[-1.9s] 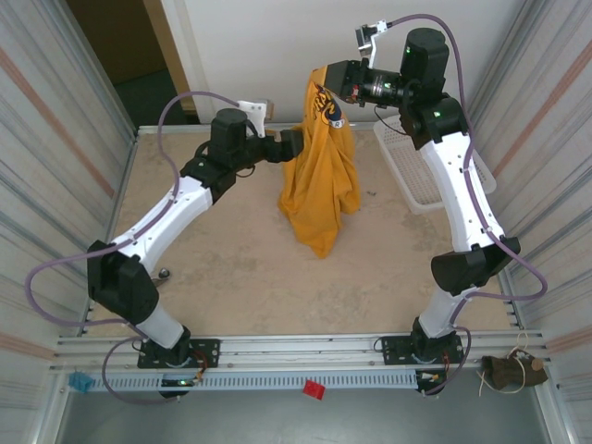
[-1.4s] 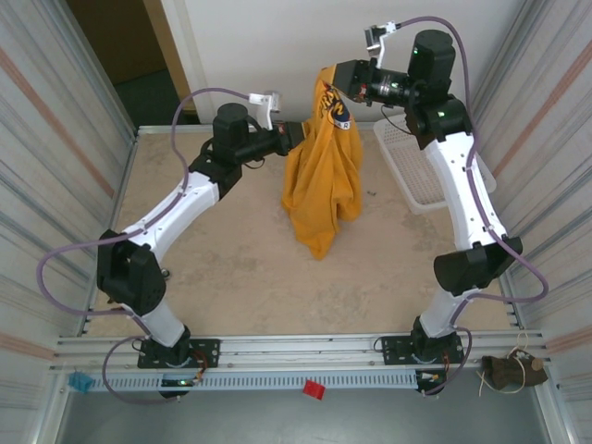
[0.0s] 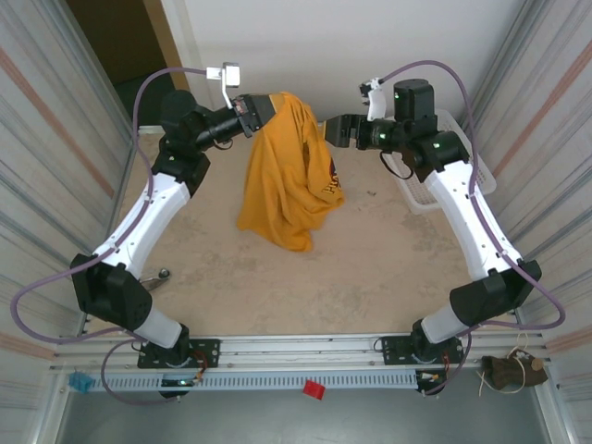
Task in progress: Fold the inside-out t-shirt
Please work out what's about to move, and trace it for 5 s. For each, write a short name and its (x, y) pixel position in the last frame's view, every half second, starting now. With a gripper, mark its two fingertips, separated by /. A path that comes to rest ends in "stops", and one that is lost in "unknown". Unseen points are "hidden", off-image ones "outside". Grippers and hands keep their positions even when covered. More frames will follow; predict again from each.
orange t-shirt: (290, 176) (306, 183) (323, 191) (339, 199) (338, 199) (337, 200) (315, 191) (287, 180) (285, 179) (292, 171) (288, 157)
robot's left gripper: (281, 98)/(282, 99) (281, 97)/(281, 97) (257, 111)/(261, 109) (268, 133)/(287, 141) (296, 141)/(315, 152) (304, 143)/(321, 154) (301, 125)/(301, 125) (291, 100)/(291, 100) (289, 98)/(289, 98) (290, 98)/(290, 98) (239, 79)/(240, 79)
robot's right gripper: (324, 129)/(343, 128) (317, 145)/(317, 145) (343, 118)/(343, 118) (339, 122)/(339, 122) (337, 125)/(337, 125) (331, 125)/(331, 125) (343, 124)/(345, 124) (307, 159)/(328, 158) (288, 138)/(311, 139) (300, 118)/(325, 124) (337, 151)/(337, 151)

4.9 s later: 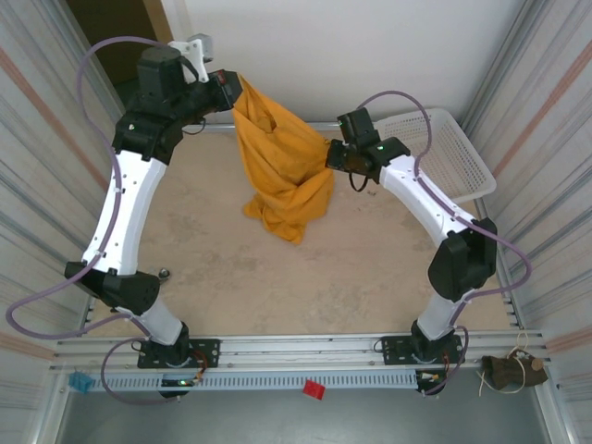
orange t-shirt: (284, 161) (296, 153) (284, 177) (286, 178) (301, 150) (306, 113) (302, 76) (299, 146) (293, 144) (301, 180) (307, 188)
robot's left gripper: (241, 80)/(241, 80) (237, 69)/(238, 69) (296, 92)/(296, 92) (294, 93)/(294, 93) (234, 75)/(235, 74) (233, 69)/(234, 69) (216, 16)/(216, 16) (233, 55)/(233, 55) (257, 74)/(258, 74) (238, 139)/(254, 131) (270, 210)/(289, 199)
robot's right gripper: (335, 158)/(336, 158) (361, 85)/(380, 92) (295, 135)/(313, 142) (313, 134)/(319, 138) (322, 86)/(322, 86) (338, 60)/(338, 60) (383, 15)/(383, 15) (333, 74)/(333, 74) (324, 135)/(324, 135) (332, 144)/(332, 144) (334, 157)/(334, 157)

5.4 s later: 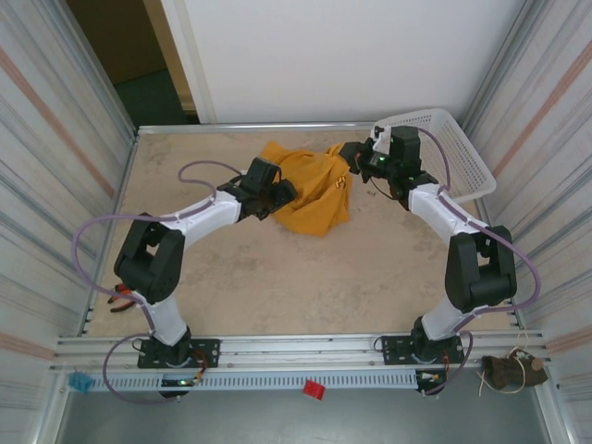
orange t-shirt: (309, 187) (309, 185) (310, 183) (309, 195) (307, 207) (307, 216) (309, 215) (312, 214) (310, 212) (310, 214) (316, 212)
robot's left gripper: (273, 207)/(291, 195) (279, 215)/(294, 205) (278, 200)/(279, 200) (287, 163)/(287, 163) (295, 171)/(295, 171) (287, 172)/(287, 172) (261, 174)/(276, 177) (285, 184)/(306, 193) (283, 175)/(298, 179) (287, 179)/(303, 183) (294, 178)/(294, 178)
robot's right gripper: (336, 151)/(336, 151) (336, 150)/(336, 150) (348, 153)/(348, 153) (361, 185)/(380, 195) (305, 195)/(322, 195) (310, 180)/(310, 180) (327, 162)/(327, 162) (329, 159)/(329, 159) (329, 160)/(329, 160) (330, 159)/(330, 159) (350, 162)/(355, 167)

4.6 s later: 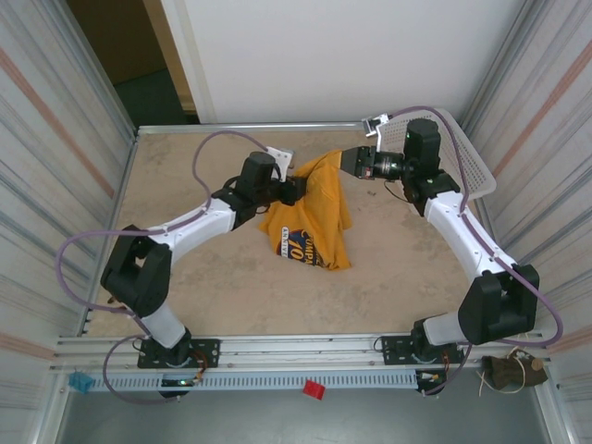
orange t-shirt: (310, 215) (314, 214) (301, 226) (300, 223) stops
robot's left gripper: (298, 182)/(305, 184) (293, 178)/(294, 178) (295, 189)/(295, 189) (292, 185)/(292, 185) (256, 192)/(268, 188) (289, 168)/(305, 179) (303, 188)/(317, 200) (300, 170)/(300, 170) (300, 168)/(300, 168) (303, 172)/(303, 172) (286, 169)/(286, 169)
robot's right gripper: (331, 159)/(331, 159) (351, 167)/(360, 176) (321, 191)/(339, 200) (312, 198)/(312, 198) (324, 169)/(324, 169) (321, 171)/(321, 171) (322, 172)/(322, 173) (334, 170)/(338, 175) (334, 176)/(348, 183) (317, 183)/(323, 187) (330, 171)/(330, 171)

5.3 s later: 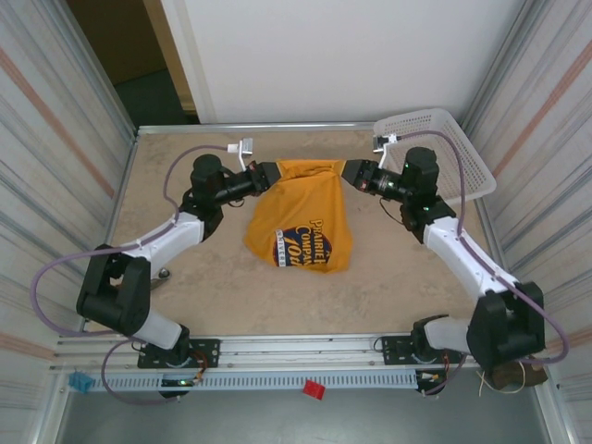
orange t-shirt: (301, 218) (301, 216) (303, 215) (303, 215) (303, 210) (312, 216) (312, 212) (314, 232) stops
robot's left gripper: (287, 169)/(287, 169) (300, 161)/(300, 161) (301, 157)/(301, 157) (303, 159)/(303, 159) (290, 165)/(292, 162) (283, 157)/(293, 160) (301, 178)/(313, 182) (305, 243)/(317, 247) (316, 192)/(330, 198) (323, 202)/(337, 210) (339, 209)/(346, 214)
robot's right gripper: (337, 166)/(337, 166) (323, 183)/(330, 190) (328, 164)/(336, 166) (315, 174)/(316, 175) (341, 145)/(341, 145) (337, 152)/(337, 152) (336, 138)/(336, 138) (355, 217)/(355, 217) (357, 208)/(357, 208) stops

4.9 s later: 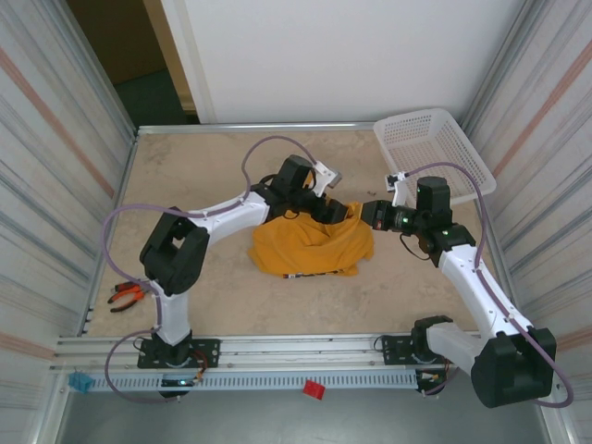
robot's left gripper: (335, 204)/(347, 214) (327, 198)/(327, 198) (315, 174)/(315, 174) (312, 177)/(312, 177) (300, 174)/(305, 174) (298, 186)/(309, 189) (314, 203)/(328, 202) (323, 193)/(323, 193) (308, 178)/(308, 178) stops
robot's right gripper: (357, 209)/(357, 209) (359, 208)/(359, 208) (345, 195)/(356, 198) (327, 189)/(345, 185) (336, 184)/(336, 184) (336, 177)/(336, 177) (336, 179)/(336, 179) (347, 185)/(347, 185) (336, 207)/(345, 211) (341, 182)/(348, 182) (326, 185)/(326, 185)

